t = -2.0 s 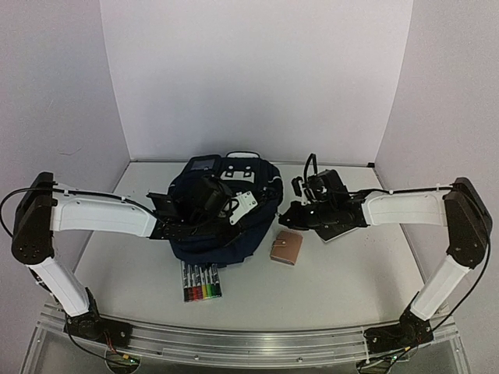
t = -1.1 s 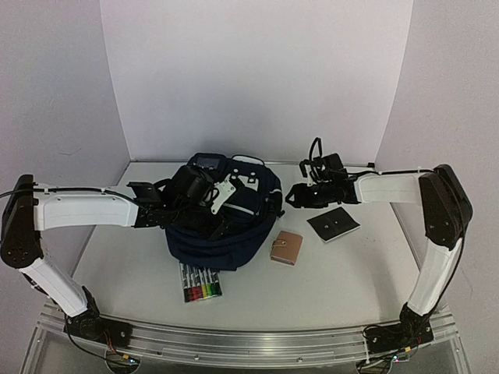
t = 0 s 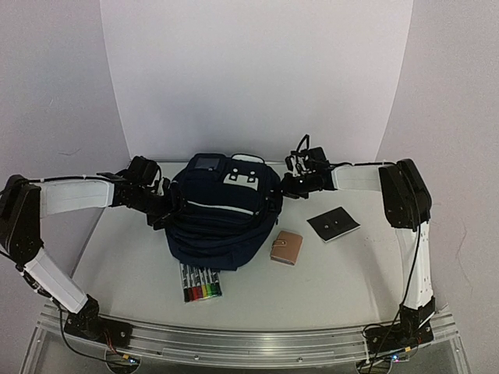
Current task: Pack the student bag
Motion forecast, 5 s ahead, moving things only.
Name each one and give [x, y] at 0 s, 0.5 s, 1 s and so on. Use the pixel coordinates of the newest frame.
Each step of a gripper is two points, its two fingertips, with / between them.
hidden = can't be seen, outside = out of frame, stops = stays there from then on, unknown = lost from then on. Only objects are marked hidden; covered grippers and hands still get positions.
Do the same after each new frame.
navy blue backpack: [223, 212] [237, 197] [241, 197] stops
left gripper: [186, 205]/[173, 222] [196, 172]/[194, 175] [199, 170]/[191, 177] [187, 187]/[172, 203] [184, 201]/[179, 212] [185, 205]/[184, 208] [189, 205]/[188, 208] [193, 205]/[193, 207] [194, 202]/[194, 204] [206, 213]/[203, 219] [214, 213]/[212, 218]
right gripper: [276, 187]/[280, 192] [296, 192]/[297, 196] [293, 197]/[297, 205] [280, 195]/[287, 207] [275, 205]/[279, 214] [261, 211]/[264, 215] [234, 218]/[235, 221] [217, 211]/[219, 214] [215, 198]/[216, 201] [219, 196]/[220, 200] [221, 200]/[223, 203]

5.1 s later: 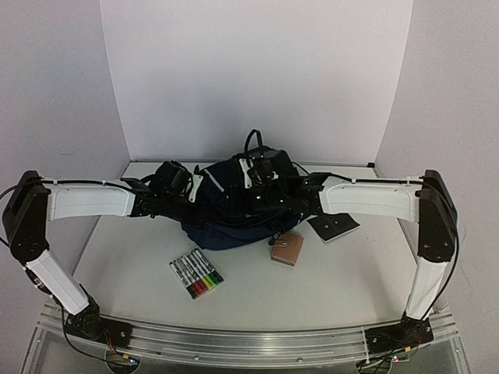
navy blue backpack: [242, 200] [242, 200] [239, 204] [236, 207] [233, 210] [232, 211] [231, 211] [230, 211] [230, 211] [232, 211] [237, 211]
pack of colored markers: [196, 273] [196, 273] [195, 276] [193, 278] [191, 280] [190, 282] stops
tan leather wallet: [287, 249] [287, 249] [288, 250] [289, 251] [289, 252] [290, 253] [291, 255] stops
left gripper: [216, 213]/[214, 216] [207, 206]/[207, 207] [197, 200]/[196, 202] [186, 195]/[186, 196] [177, 190]/[177, 191] [175, 186]/[175, 188] [173, 182]/[173, 184] [172, 180]/[172, 181] [172, 180]/[172, 181] [180, 175]/[180, 176] [200, 163]/[200, 165]
right gripper: [221, 201]/[223, 204] [221, 206]/[222, 209] [223, 207]/[224, 210] [225, 208]/[227, 211] [226, 209]/[228, 213] [213, 213]/[217, 221] [199, 216]/[207, 229] [189, 218]/[199, 234] [193, 209]/[199, 218] [205, 201]/[208, 205] [228, 196]/[230, 199]

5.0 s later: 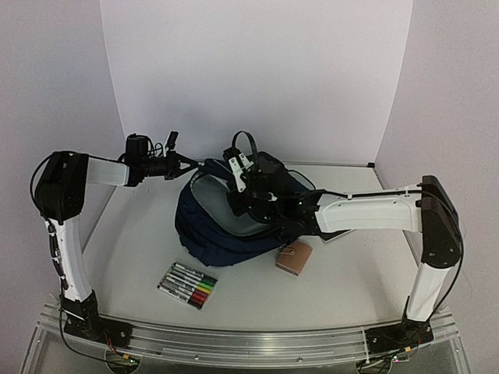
navy blue backpack: [237, 211] [239, 211] [239, 211] [239, 208] [241, 200] stops
left gripper: [199, 164]/[199, 165] [208, 160]/[206, 164] [198, 158]/[192, 165] [178, 161]/[169, 168] [168, 171]/[159, 178] [173, 186]/[162, 193] [172, 187]/[161, 195] [171, 188]/[160, 196] [172, 187]/[160, 195] [174, 183]/[163, 191] [177, 179]/[165, 188]
right gripper: [227, 198]/[229, 201] [232, 185]/[234, 188] [232, 183]/[234, 186] [225, 181]/[228, 185] [217, 178]/[220, 186] [281, 165]/[287, 181] [301, 188]/[308, 204] [321, 211]/[329, 227] [335, 221]/[343, 237] [337, 203]/[345, 217] [339, 188]/[346, 201]

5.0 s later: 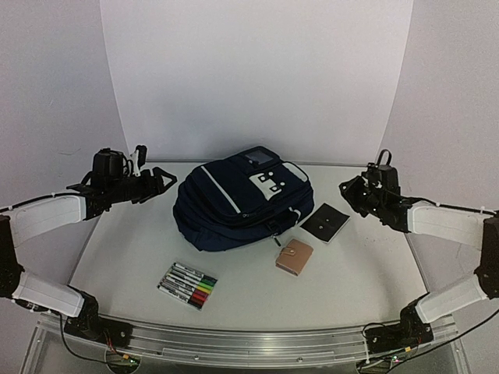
black notebook: [325, 223] [325, 223] [324, 222] [325, 210] [320, 176] [274, 151] [246, 159] [212, 163] [156, 173] [162, 175] [172, 180]
left gripper: [177, 179]/[165, 188] [177, 179]/[165, 188] [177, 179]/[164, 188] [176, 179]/[164, 188] [187, 173]/[175, 180] [219, 162]/[208, 168] [234, 163]/[228, 166] [204, 167]/[204, 169] [150, 174]/[150, 177] [156, 177]/[156, 179] [166, 182]/[166, 184]
right gripper: [339, 185]/[346, 199] [334, 216]/[342, 230] [333, 225]/[339, 236] [335, 215]/[338, 220] [332, 180]/[333, 182] [293, 151]/[293, 153] [266, 157]/[268, 160] [236, 174]/[244, 184] [197, 204]/[211, 224] [208, 185]/[221, 204] [231, 159]/[236, 171]

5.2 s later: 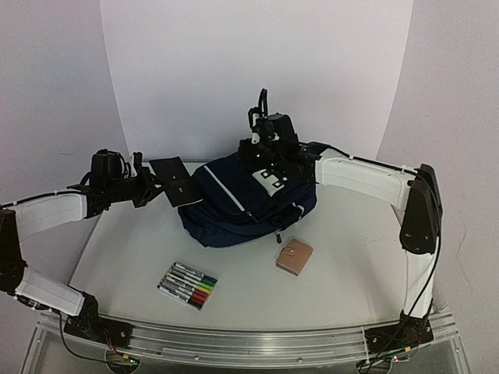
black notebook: [175, 182] [168, 183] [161, 184] [157, 185] [169, 185] [194, 184] [226, 180] hidden hidden hidden hidden
left gripper: [169, 183]/[169, 185] [163, 184]/[163, 186] [156, 185]/[156, 187] [152, 185]/[152, 188] [163, 185]/[163, 188] [188, 184]/[188, 186] [217, 179]/[217, 181] [230, 174]/[227, 181] [220, 180]/[212, 193] [195, 217]/[180, 230] [182, 252]/[160, 269]
right gripper: [239, 150]/[241, 160] [227, 169]/[234, 182] [215, 191]/[226, 207] [208, 204]/[220, 221] [225, 178]/[230, 186] [237, 166]/[238, 169] [239, 168]/[240, 171] [240, 168]/[242, 171] [239, 168]/[242, 175] [228, 191]/[235, 206] [212, 239]/[224, 252]

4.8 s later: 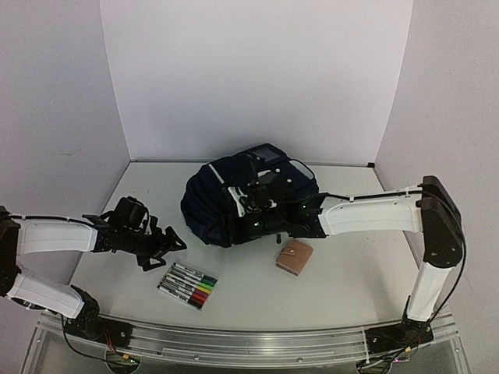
pack of colored markers: [188, 285] [188, 285] [189, 285] [193, 283] [192, 281] [193, 280] [198, 278] [200, 278] [200, 274] [199, 272] [199, 258]
left gripper: [186, 248]/[165, 263] [172, 262]/[150, 280] [176, 274]/[161, 291] [180, 275]/[171, 285] [178, 273]/[172, 280] [176, 267]/[169, 276] [178, 266]/[168, 279] [183, 268]/[175, 279] [184, 267]/[181, 272] [183, 264]/[182, 266] [181, 252]/[180, 254]
right gripper: [218, 224]/[226, 243] [199, 269]/[221, 270] [198, 277]/[218, 276] [200, 278]/[214, 278] [204, 279]/[211, 281] [209, 278]/[213, 280] [212, 272]/[218, 275] [207, 270]/[217, 274] [207, 267]/[215, 270] [211, 266]/[214, 268] [211, 250]/[213, 252]

